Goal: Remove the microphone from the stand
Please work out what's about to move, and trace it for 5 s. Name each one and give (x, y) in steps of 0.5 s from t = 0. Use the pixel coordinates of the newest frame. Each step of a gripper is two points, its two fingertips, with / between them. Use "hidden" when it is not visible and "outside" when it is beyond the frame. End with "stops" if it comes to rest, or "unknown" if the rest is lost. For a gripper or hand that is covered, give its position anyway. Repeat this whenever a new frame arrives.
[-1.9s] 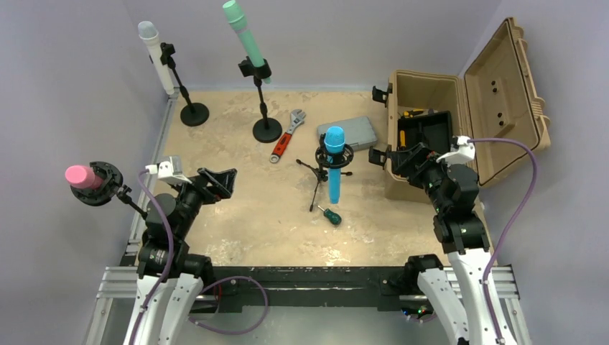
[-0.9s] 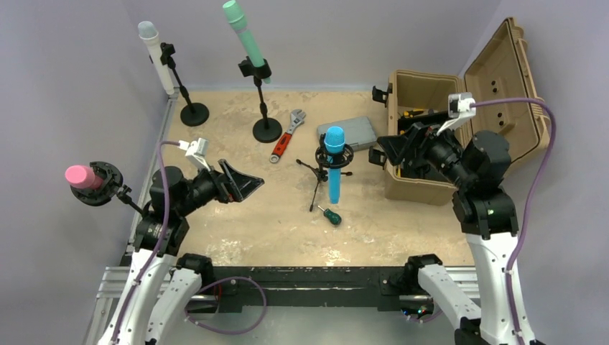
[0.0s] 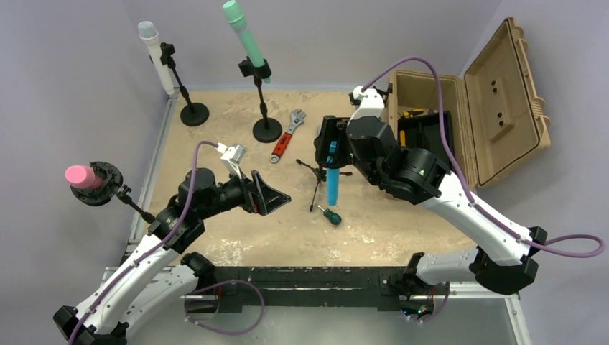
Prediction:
blue microphone: (333, 165) (334, 163) (335, 161) (333, 138) (333, 100) (298, 132) (270, 172) (268, 182) (265, 195) (263, 219) (262, 226)
robot's left gripper: (273, 191)/(289, 197) (274, 191)/(290, 198) (272, 188)/(286, 198) (269, 185)/(286, 193) (270, 175)/(287, 184) (251, 166)/(271, 175) (258, 176)/(272, 180) (268, 182)/(276, 185) (263, 196)/(271, 197) (257, 228)/(266, 226) (258, 227)/(266, 225)
robot's right gripper: (317, 140)/(345, 138) (325, 138)/(350, 137) (326, 137)/(342, 135) (327, 113)/(344, 111) (333, 64)/(353, 63) (290, 99)/(306, 95) (261, 152)/(272, 148) (263, 153)/(274, 149) (280, 141)/(307, 135) (338, 137)/(369, 139) (351, 161)/(380, 165)

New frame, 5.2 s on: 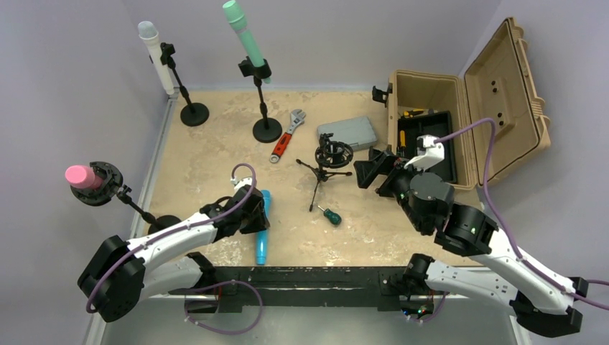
black tripod stand with shock mount: (327, 168) (327, 168) (327, 168) (327, 168) (327, 168) (327, 168) (327, 168) (327, 168) (327, 168) (316, 171) (307, 173)
robot's left gripper: (258, 226)/(267, 224) (255, 227)/(270, 224) (251, 218)/(271, 214) (272, 191)/(292, 192) (292, 146)/(309, 142) (293, 161)/(310, 160) (285, 174)/(302, 175) (281, 177)/(299, 177) (278, 176)/(296, 178) (263, 182)/(283, 183) (258, 188)/(276, 186)
robot's right gripper: (354, 161)/(383, 165) (363, 163)/(390, 168) (359, 177)/(383, 186) (357, 177)/(382, 186) (357, 167)/(380, 174) (336, 169)/(348, 172) (328, 161)/(338, 164) (326, 162)/(335, 164) (322, 165)/(330, 165) (320, 163)/(321, 162) (306, 169)/(309, 168)

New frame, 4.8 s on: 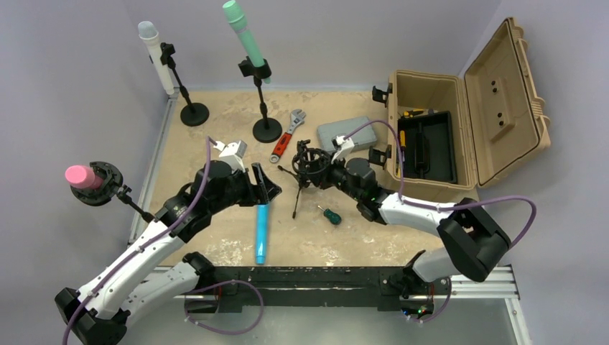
robot's left gripper: (261, 189)/(279, 189) (256, 186)/(273, 184) (255, 187)/(273, 186) (256, 192)/(276, 191) (255, 193)/(275, 192) (253, 193)/(273, 192) (251, 192)/(271, 190) (252, 193)/(272, 191) (245, 191)/(266, 190) (233, 181)/(256, 182) (231, 196)/(253, 203)
robot's right gripper: (305, 170)/(308, 169) (305, 170)/(312, 167) (312, 173)/(322, 172) (303, 171)/(311, 172) (306, 165)/(307, 165) (300, 165)/(304, 164) (302, 174)/(315, 170) (309, 171)/(321, 169) (310, 166)/(321, 165) (312, 161)/(328, 157) (306, 169)/(324, 161)

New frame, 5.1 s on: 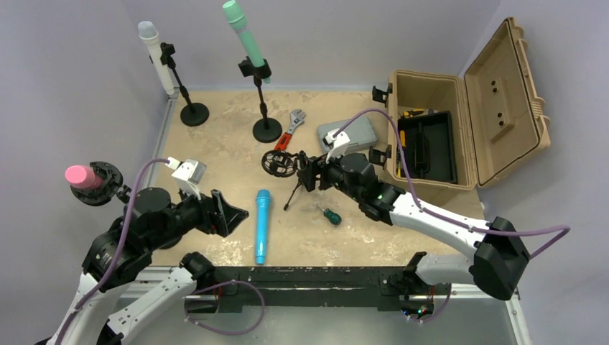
green microphone: (246, 39) (246, 39) (246, 39) (246, 39) (246, 39) (246, 39) (246, 39) (246, 39) (246, 39) (246, 40) (230, 47)
black tripod stand with shock mount: (295, 173) (293, 171) (293, 170) (294, 171) (309, 169) (320, 173) stops
black round-base microphone stand: (262, 103) (262, 103) (262, 103) (262, 103) (262, 103) (262, 103) (262, 103) (262, 103) (262, 103) (261, 103) (250, 111)
robot's left gripper: (226, 203)/(247, 212) (219, 206)/(240, 213) (221, 202)/(244, 207) (219, 200)/(241, 204) (219, 200)/(242, 203) (227, 196)/(251, 199) (244, 158)/(270, 158) (229, 77)/(255, 67) (234, 47)/(256, 37) (245, 42)/(255, 39) (232, 47)/(241, 44)
robot's right gripper: (299, 172)/(317, 163) (301, 175)/(318, 168) (297, 170)/(312, 164) (297, 161)/(305, 158) (321, 162)/(326, 161) (325, 170)/(343, 167) (322, 180)/(342, 176) (330, 193)/(347, 187) (343, 193)/(358, 189) (343, 194)/(358, 191) (338, 194)/(355, 191)

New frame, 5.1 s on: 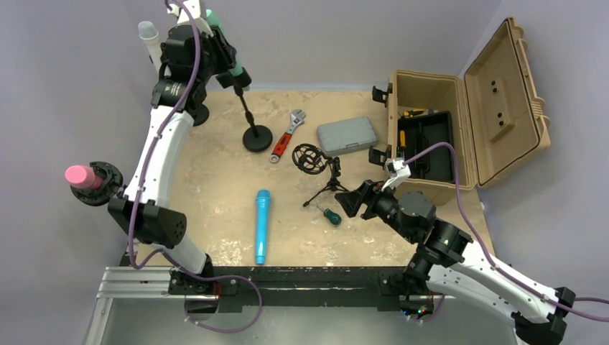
green microphone: (226, 50) (202, 86) (188, 111) (181, 121) (176, 122) (178, 118) (184, 115) (189, 124) (192, 133) stops
black round-base microphone stand: (247, 113) (231, 146) (219, 169) (215, 178) (215, 178) (215, 177) (216, 176) (220, 176) (223, 177) stops
robot's left gripper: (222, 51)/(233, 48) (200, 87)/(212, 84) (179, 124)/(191, 120) (175, 131)/(204, 123) (116, 157)/(155, 142) (94, 177)/(136, 159) (140, 181)/(179, 173) (170, 188)/(205, 188) (184, 176)/(219, 181) (193, 151)/(225, 161) (197, 157)/(217, 163)
robot's right gripper: (336, 194)/(353, 191) (330, 189)/(347, 185) (318, 157)/(339, 149) (260, 142)/(282, 127) (195, 139)/(221, 125) (177, 137)/(203, 123) (184, 136)/(192, 128) (202, 137)/(206, 127) (196, 156)/(195, 145) stops

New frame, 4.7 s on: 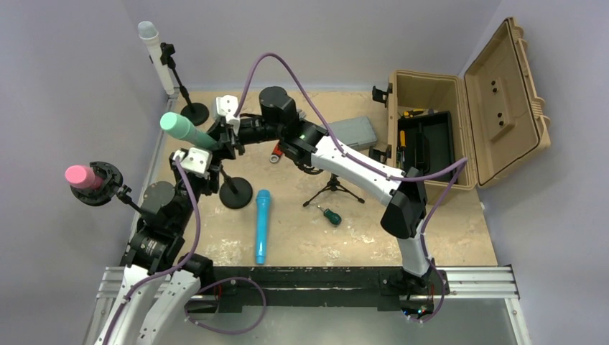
green microphone: (194, 134) (190, 133) (190, 134) (195, 135) (194, 125) (237, 98) (265, 168) (275, 225) (279, 231) (274, 234) (267, 235)
black round-base microphone stand: (224, 177) (225, 182) (229, 192) (231, 193) (229, 191) (224, 190) (220, 185) (218, 179) (218, 182) stops
robot's left gripper: (199, 154)/(219, 160) (195, 159)/(215, 165) (197, 168)/(220, 175) (198, 168)/(224, 178) (208, 169)/(220, 174) (201, 168)/(217, 174) (188, 162)/(206, 164) (194, 146)/(213, 146) (191, 156)/(209, 156) (186, 166)/(218, 166) (189, 160)/(213, 161)
robot's right gripper: (200, 154)/(199, 143) (196, 153)/(196, 142) (196, 159)/(196, 149) (201, 159)/(200, 149) (201, 156)/(200, 146) (205, 101)/(209, 92) (258, 224)/(263, 218) (266, 237)/(273, 236) (273, 243)/(281, 243) (270, 243)/(283, 244) (260, 239)/(278, 236)

